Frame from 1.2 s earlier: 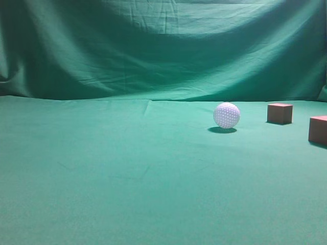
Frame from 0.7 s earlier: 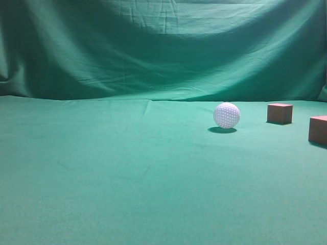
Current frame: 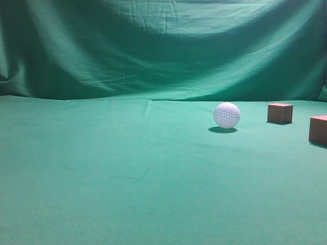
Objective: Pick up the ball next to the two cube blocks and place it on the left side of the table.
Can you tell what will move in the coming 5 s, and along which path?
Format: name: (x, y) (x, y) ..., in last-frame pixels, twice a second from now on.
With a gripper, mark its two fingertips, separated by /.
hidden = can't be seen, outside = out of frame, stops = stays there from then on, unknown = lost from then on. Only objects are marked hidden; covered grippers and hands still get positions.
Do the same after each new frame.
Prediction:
white dimpled ball: (227, 115) (227, 115) (227, 115) (227, 115) (226, 114) (195, 89) hidden hidden hidden hidden hidden
robot's right gripper: outside outside outside (231, 79)/(243, 80) (207, 112)/(232, 113) (194, 95)/(209, 96) (10, 41)/(32, 46) outside outside outside outside

